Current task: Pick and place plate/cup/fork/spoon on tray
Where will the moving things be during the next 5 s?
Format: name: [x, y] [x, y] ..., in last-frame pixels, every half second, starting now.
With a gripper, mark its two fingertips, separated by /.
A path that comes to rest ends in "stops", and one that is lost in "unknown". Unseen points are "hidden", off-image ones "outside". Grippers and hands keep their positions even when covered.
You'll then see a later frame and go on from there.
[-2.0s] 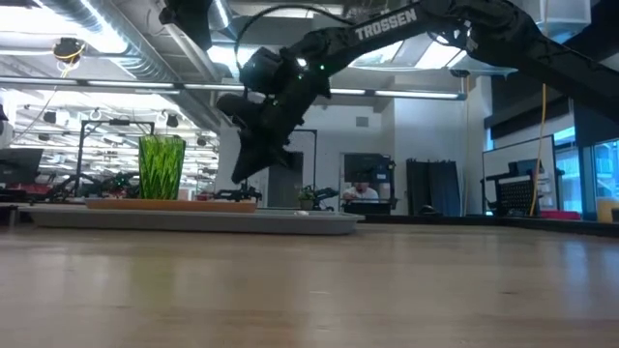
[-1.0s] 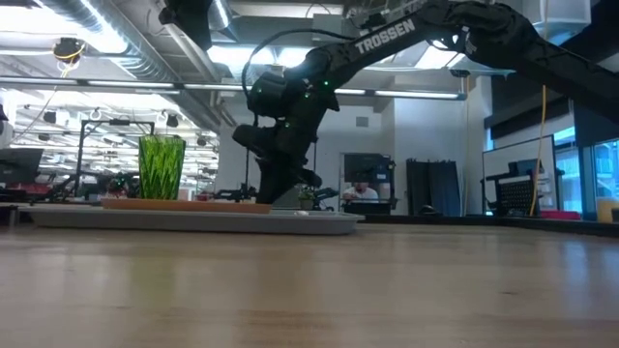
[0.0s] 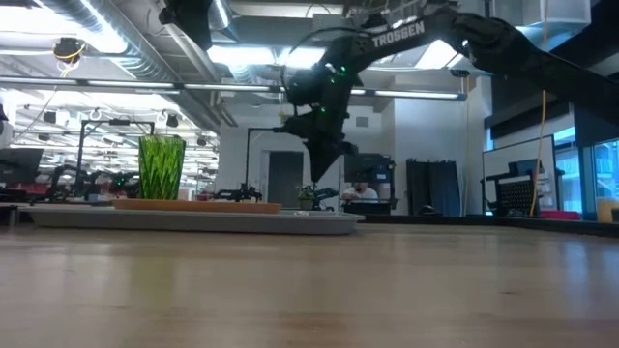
robot's right gripper: [314, 181]/[314, 181] [309, 190]/[309, 190] [309, 207]/[309, 207] [310, 211]/[310, 211] [312, 212]/[312, 212] [308, 211]/[308, 211] [315, 213]/[315, 213] [327, 209]/[327, 210] [322, 210]/[325, 211] [314, 213]/[317, 214] [316, 214]/[318, 214]

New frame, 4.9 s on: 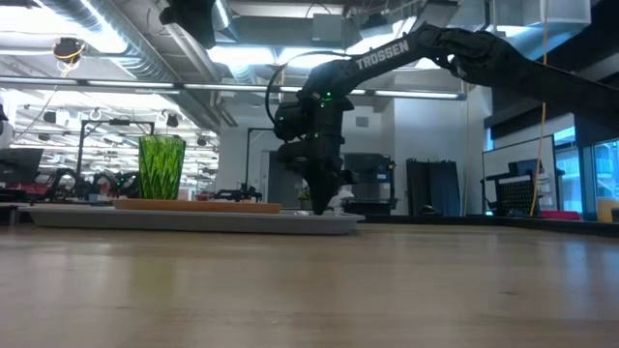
robot's left gripper: [212, 49]/[215, 47] [212, 49]/[215, 47] [212, 49]/[214, 47] [212, 49]/[214, 47] [212, 49]/[214, 47] [208, 51]/[210, 49] [208, 50]/[210, 49] [208, 51]/[210, 49] [208, 51]/[210, 49] [192, 55]/[194, 53] [146, 90]/[146, 90]
robot's right gripper: [317, 214]/[318, 214] [317, 215]/[322, 215] [312, 214]/[319, 215] [314, 218]/[320, 219] [312, 219]/[319, 220] [311, 219]/[318, 219] [313, 219]/[320, 219] [312, 219]/[320, 219] [317, 215]/[323, 216] [320, 192]/[325, 193] [333, 187]/[333, 187]

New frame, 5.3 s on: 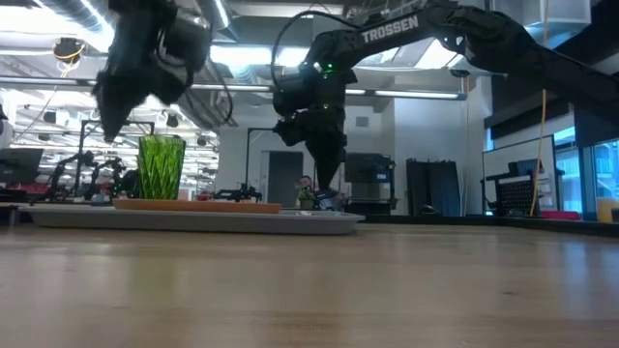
orange plate: [196, 207] [196, 207] [208, 208] [213, 208] [213, 208] [213, 208] [213, 208] [215, 208] [222, 208] [223, 208] [236, 209]
green textured cup: [161, 172] [161, 172] [170, 173] [173, 173] [173, 173] [173, 173] [173, 173] [175, 173] [182, 173] [181, 172] [186, 169]
gray tray: [192, 220] [192, 220] [205, 222] [211, 222] [211, 222] [211, 222] [211, 222] [213, 223] [224, 223] [225, 224] [241, 227]
metal spoon: [307, 214] [307, 214] [317, 214] [321, 214] [321, 214] [321, 214] [321, 214] [324, 214] [335, 215] [339, 216] [356, 217]
robot's left gripper: [113, 136]/[113, 136] [91, 182]/[91, 182] [92, 183]/[92, 183] [91, 182]/[91, 182] [103, 184]/[103, 184] [94, 206]/[94, 206] [84, 214]/[84, 214] [82, 214]/[82, 214] [75, 215]/[75, 215] [63, 225]/[63, 225] [52, 228]/[52, 228]
robot's right gripper: [323, 189]/[323, 189] [333, 201]/[333, 201] [349, 225]/[349, 225] [359, 223]/[359, 223] [353, 198]/[353, 198] [332, 200]/[332, 200] [331, 204]/[331, 204] [351, 235]/[351, 235] [372, 237]/[372, 237] [377, 238]/[376, 238] [408, 246]/[408, 246]

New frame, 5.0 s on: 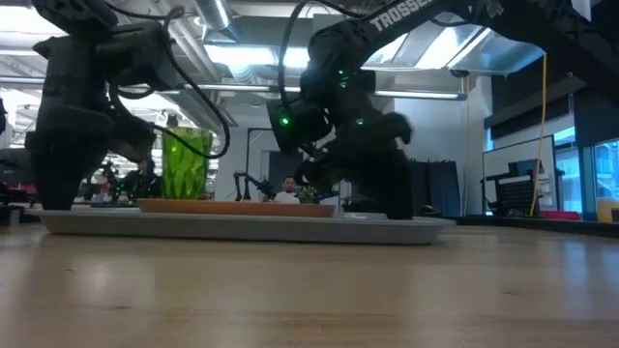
orange plate: [236, 209] [259, 211] [261, 211] [261, 211] [253, 211] stops
gray tray: [241, 227] [265, 229] [270, 231] [271, 232] [258, 231] stops
metal spoon: [356, 217] [377, 217] [383, 217] [386, 217] [375, 217] stops
robot's left gripper: [52, 228]/[52, 228] [47, 243]/[47, 243] [39, 243]/[39, 243] [25, 244]/[25, 244] [33, 222]/[33, 222] [76, 187]/[76, 187] [187, 16]/[187, 16] outside outside outside outside
robot's right gripper: [408, 246]/[408, 246] [459, 244]/[459, 244] [501, 249]/[501, 250] [504, 251]/[504, 251] [469, 203]/[469, 203] [454, 137]/[454, 137] [459, 38]/[459, 38] outside [511, 24]/[511, 25] [534, 30]/[533, 30] [521, 33]/[521, 33]

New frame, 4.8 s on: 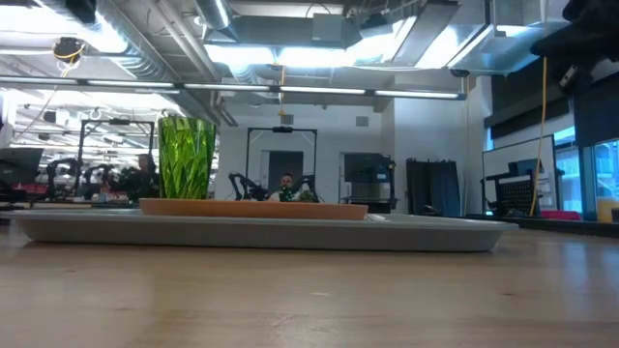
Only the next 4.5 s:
robot's left gripper: outside outside outside [128, 59]/[128, 59] [119, 63]/[119, 63] stops
robot's right gripper: [533, 46]/[533, 47] [512, 23]/[512, 24] [508, 64]/[508, 64] [513, 70]/[512, 70] [507, 93]/[506, 93] [504, 78]/[503, 79] [510, 97]/[510, 97] stops

